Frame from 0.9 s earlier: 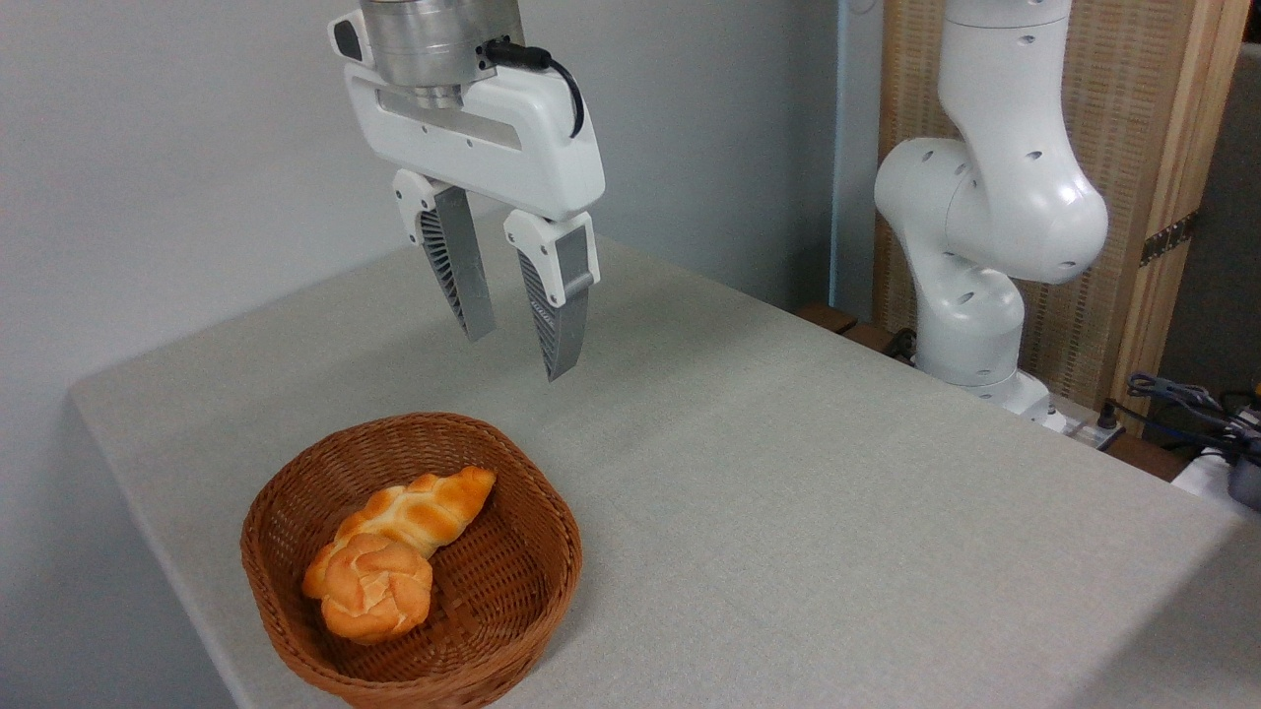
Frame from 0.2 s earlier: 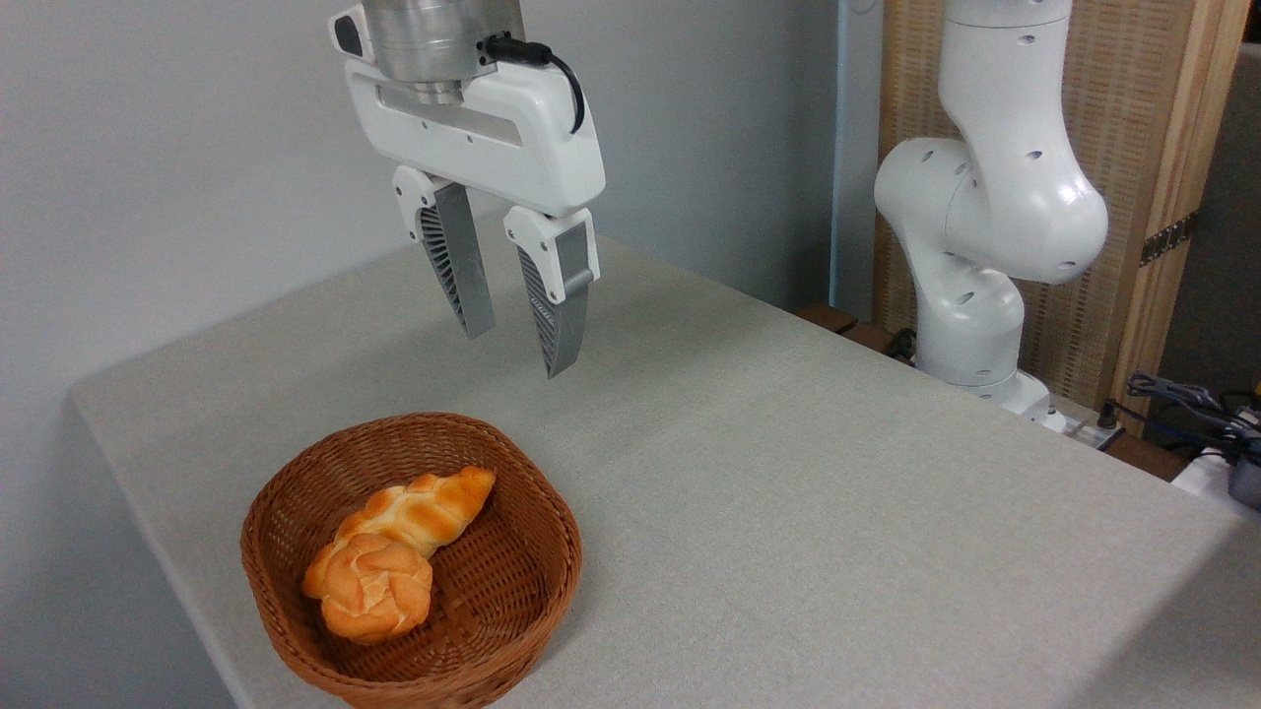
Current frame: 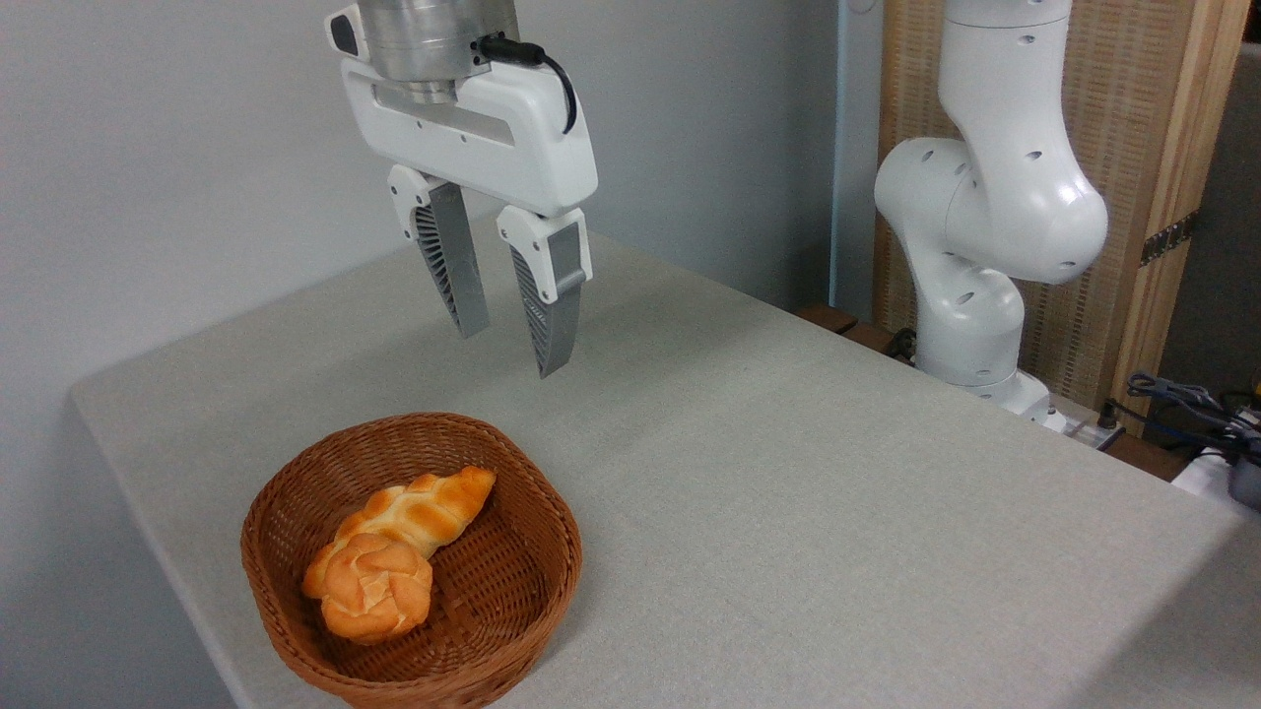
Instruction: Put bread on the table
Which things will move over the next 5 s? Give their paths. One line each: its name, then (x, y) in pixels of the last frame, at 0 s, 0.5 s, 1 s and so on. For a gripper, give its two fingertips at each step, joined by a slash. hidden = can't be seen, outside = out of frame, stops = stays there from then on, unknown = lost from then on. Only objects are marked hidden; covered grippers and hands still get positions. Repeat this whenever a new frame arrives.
round knotted bread roll: (374, 587) (374, 587) (374, 587) (366, 584) (355, 575) (357, 581) (343, 555) (482, 431) (560, 373) (580, 372) (606, 403)
white gripper with grey fingers: (475, 333)/(554, 372) (398, 380)/(461, 427) (361, 475)/(424, 530) (345, 524)/(409, 581) (333, 551)/(396, 611) (345, 561)/(378, 593) (335, 538)/(365, 565) (469, 408)/(495, 435) (546, 353)/(565, 379) (562, 348)/(583, 380) (559, 345)/(587, 394)

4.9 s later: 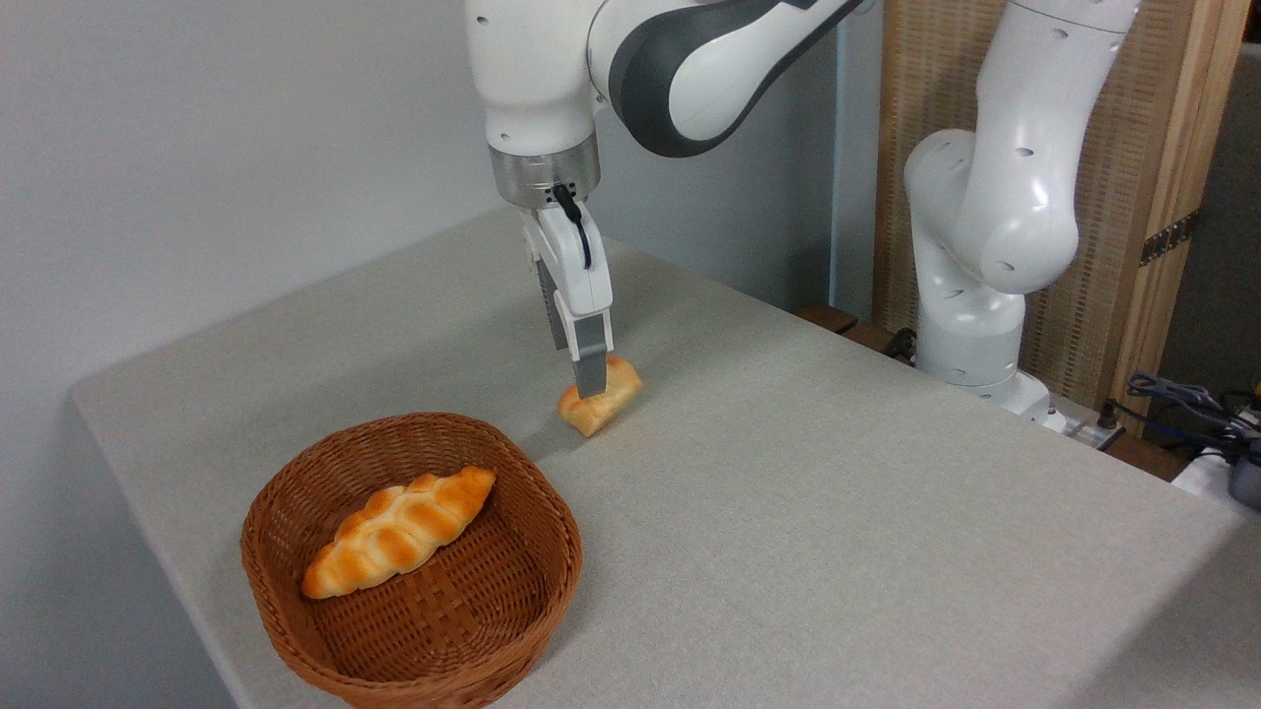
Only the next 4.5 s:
round knotted bread roll: (599, 396) (636, 431) stops
white gripper with grey fingers: (564, 347)/(591, 394) (540, 339)/(571, 394) (522, 310)/(568, 360) (507, 290)/(564, 335) (493, 304)/(551, 346) (448, 318)/(519, 363) (434, 339)/(508, 388) (420, 343)/(487, 394) (428, 353)/(498, 404) (453, 353)/(526, 400)

